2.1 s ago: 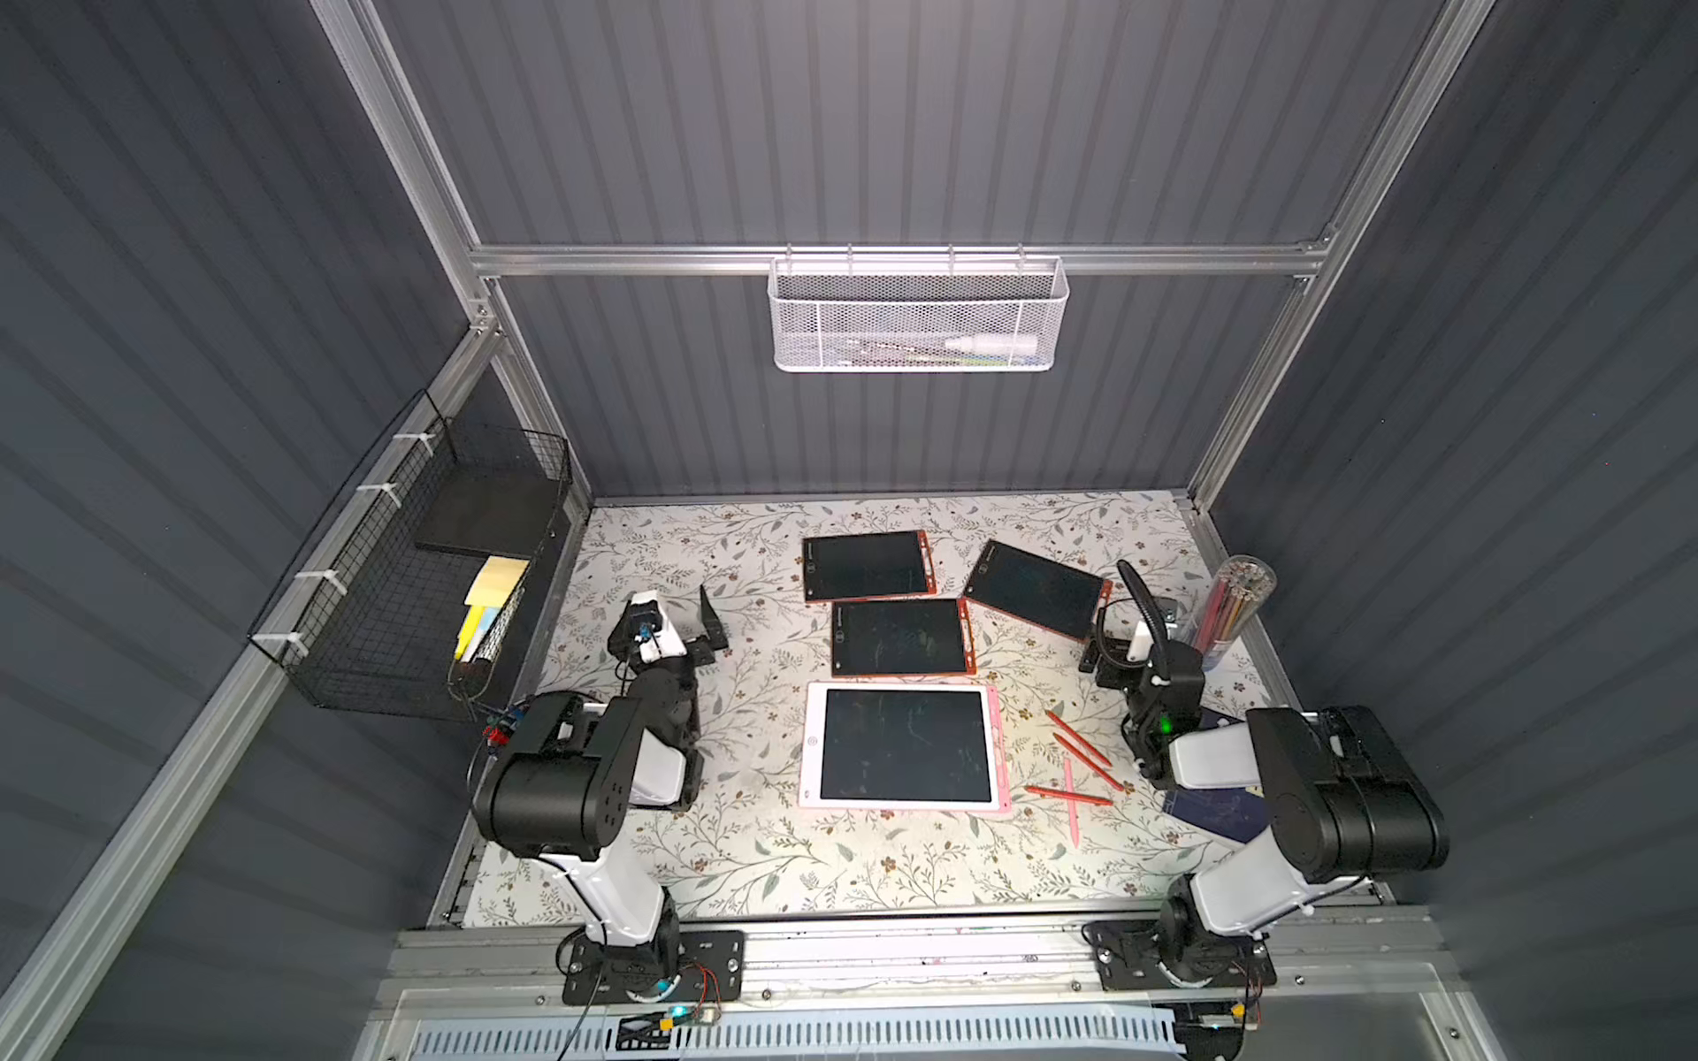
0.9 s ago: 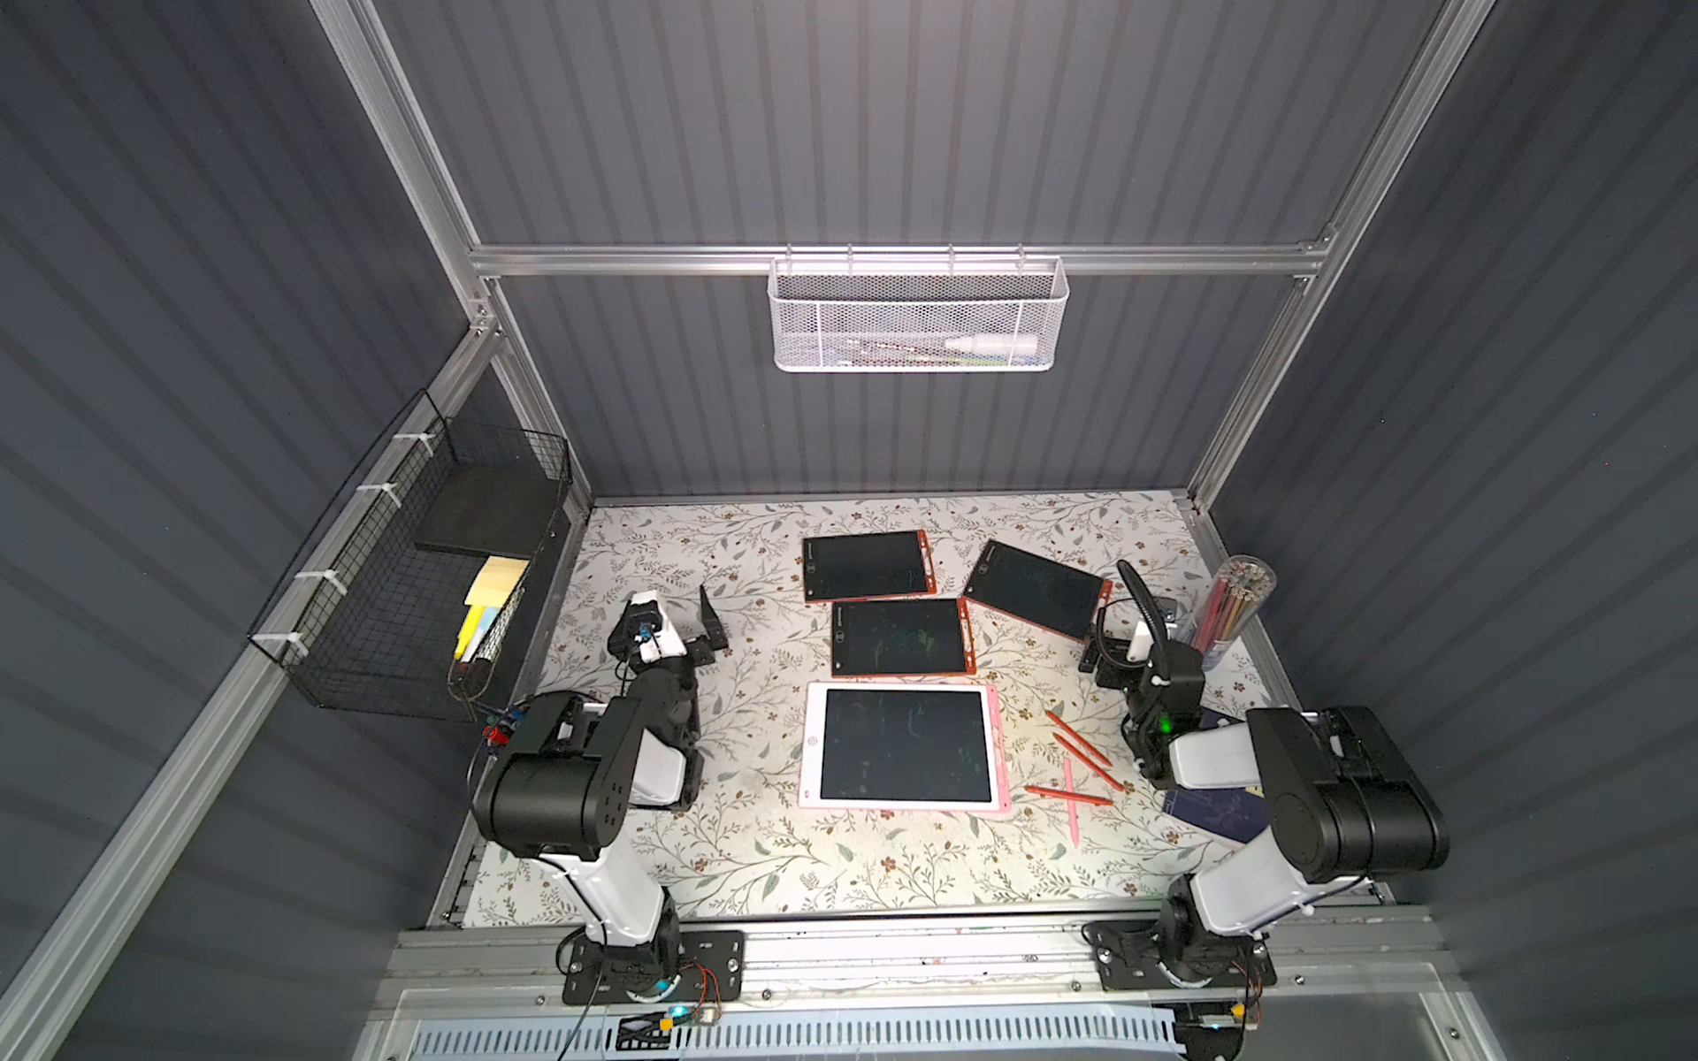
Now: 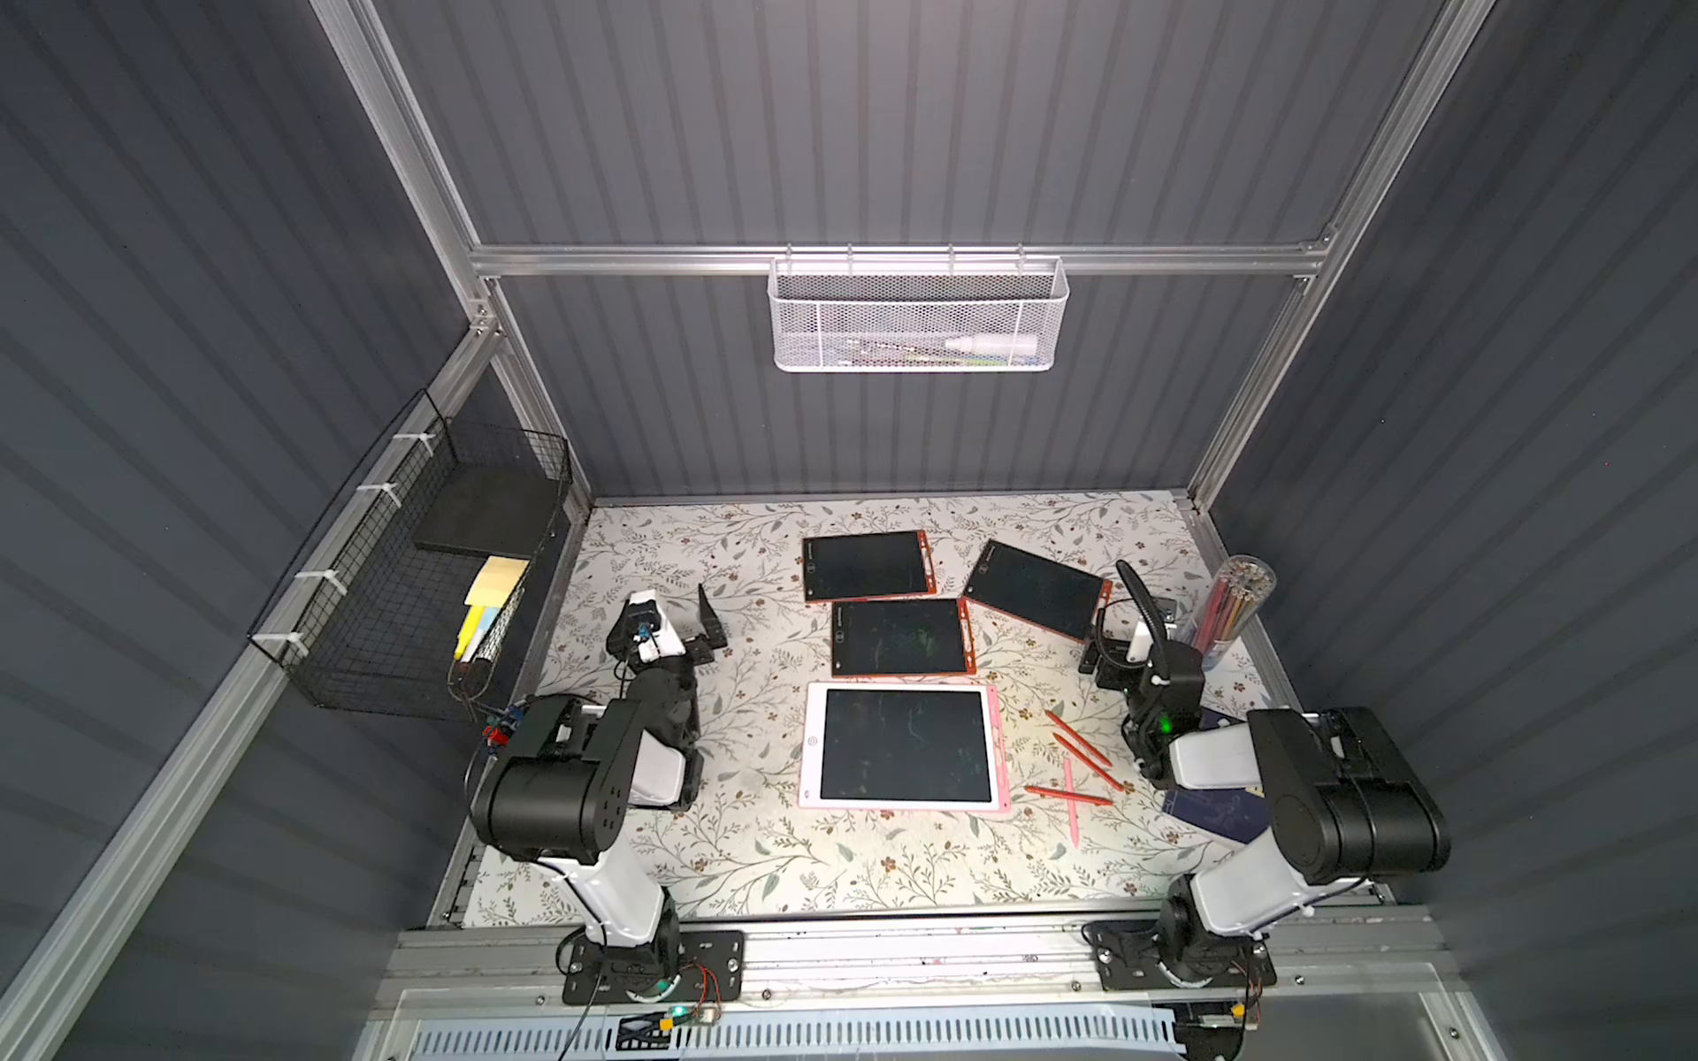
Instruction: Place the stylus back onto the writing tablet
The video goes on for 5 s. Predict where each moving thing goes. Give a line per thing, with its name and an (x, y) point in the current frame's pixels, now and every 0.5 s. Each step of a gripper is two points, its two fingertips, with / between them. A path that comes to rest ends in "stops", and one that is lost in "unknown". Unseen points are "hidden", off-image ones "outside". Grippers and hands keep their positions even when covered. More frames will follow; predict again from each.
red stylus: (1069, 793) (1069, 793) (1069, 793) (1069, 793) (1069, 793) (1069, 793) (1069, 793) hidden hidden hidden (1067, 724)
left gripper: (629, 594)/(700, 584) (660, 523)/(736, 508) (757, 507)/(813, 499) (846, 532)/(877, 536) (844, 549)/(884, 581) stops
right gripper: (1085, 666)/(1104, 621) (1090, 646)/(1115, 601) (1075, 657)/(1098, 616) (1051, 702)/(1067, 667) (1052, 770)/(1070, 734) (1057, 804)/(1070, 774) (1051, 806)/(1061, 782) (1042, 780)/(1057, 765) (1044, 772)/(1061, 761) stops

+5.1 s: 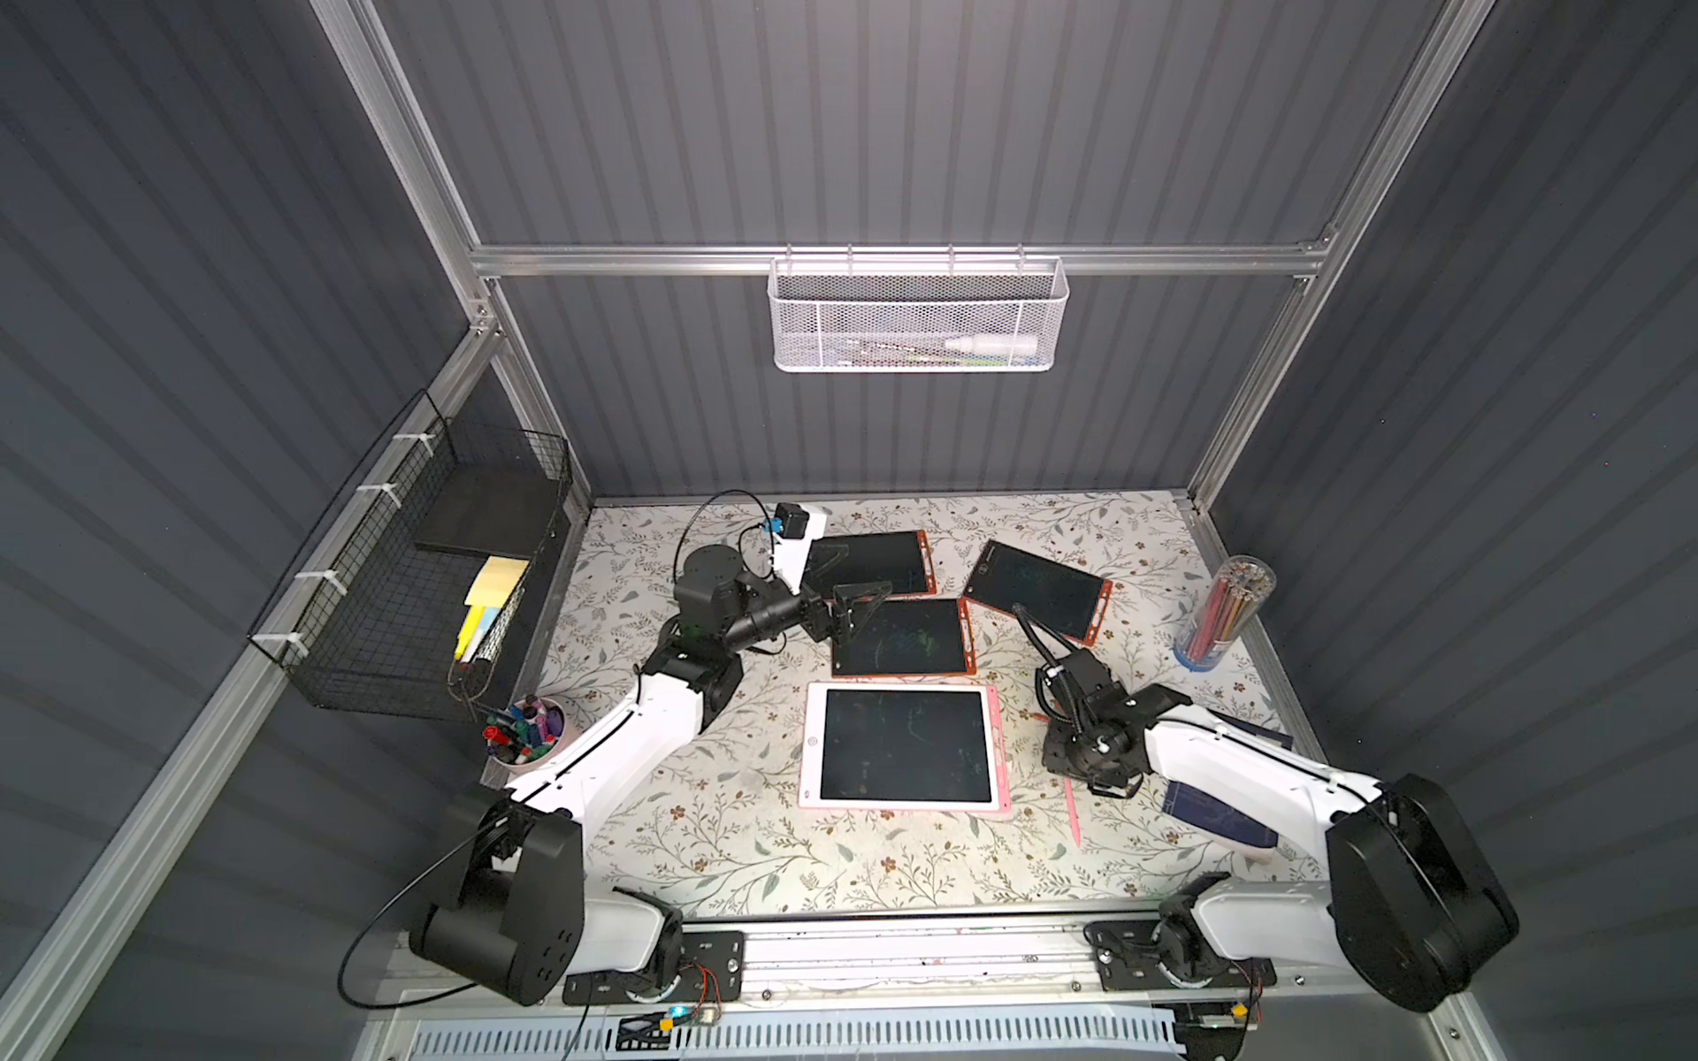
pink stylus: (1072, 796) (1072, 796) (1072, 796) (1054, 782) (1036, 769) (1027, 759) (1023, 752) (1020, 747) (1010, 743) stops
left gripper: (852, 554)/(891, 586) (854, 554)/(894, 586) (854, 554)/(894, 586) (856, 554)/(895, 586) (857, 554)/(896, 586) (863, 560)/(901, 600) (880, 592)/(915, 636) (912, 655)/(941, 696) (939, 698)/(958, 732) stops
right gripper: (1053, 767)/(1074, 759) (1056, 782)/(1077, 775) (1056, 775)/(1072, 769) (1041, 761)/(1057, 756) (1027, 748)/(1043, 743) (1019, 738)/(1035, 732) (1014, 730)/(1030, 725) (1009, 726)/(1025, 720) (1000, 721)/(1016, 716) stops

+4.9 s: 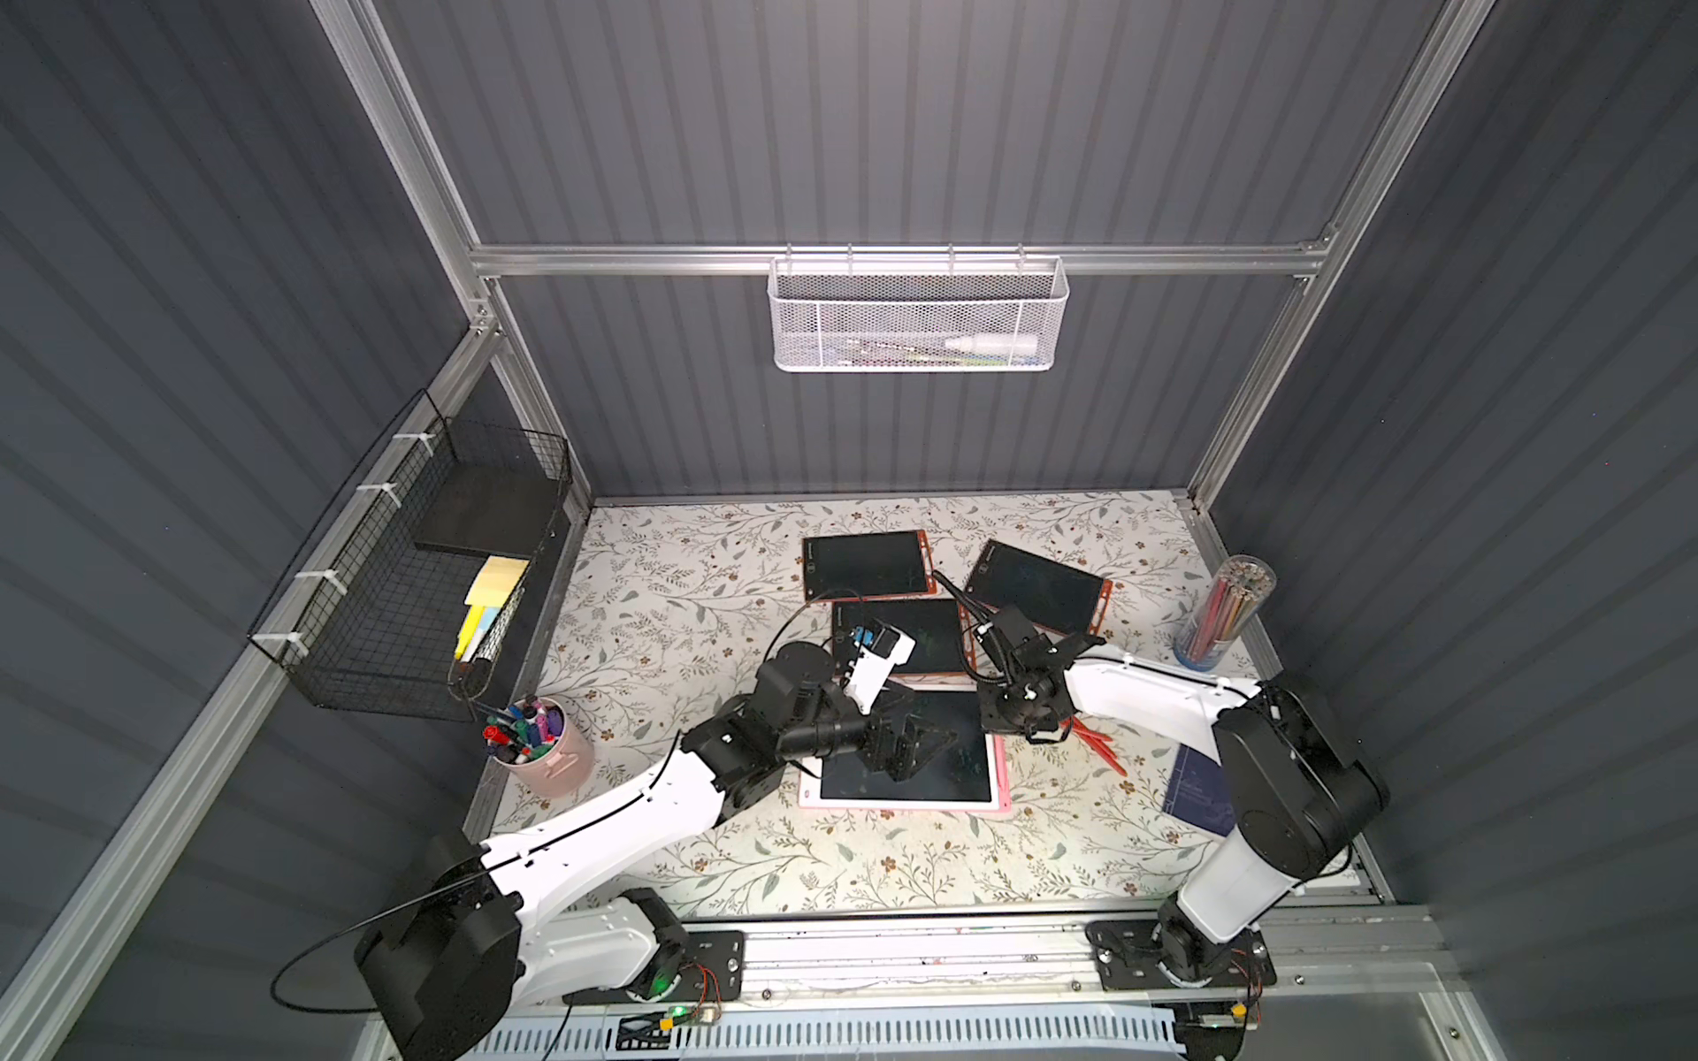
left gripper: (937, 698)/(955, 732) (937, 698)/(955, 732) (937, 698)/(955, 732) (931, 684)/(954, 722) (932, 672)/(957, 709) (960, 662)/(977, 686) (989, 691)/(998, 708) (1006, 723)/(1005, 741) (999, 729)/(997, 744) stops
right gripper: (990, 721)/(1003, 716) (987, 721)/(1003, 716) (987, 721)/(1003, 714) (991, 723)/(1001, 699) (1010, 726)/(1010, 687) (1084, 738)/(1062, 687) (1109, 759)/(1083, 698) (1100, 768)/(1074, 708) (1090, 777)/(1060, 721) stops

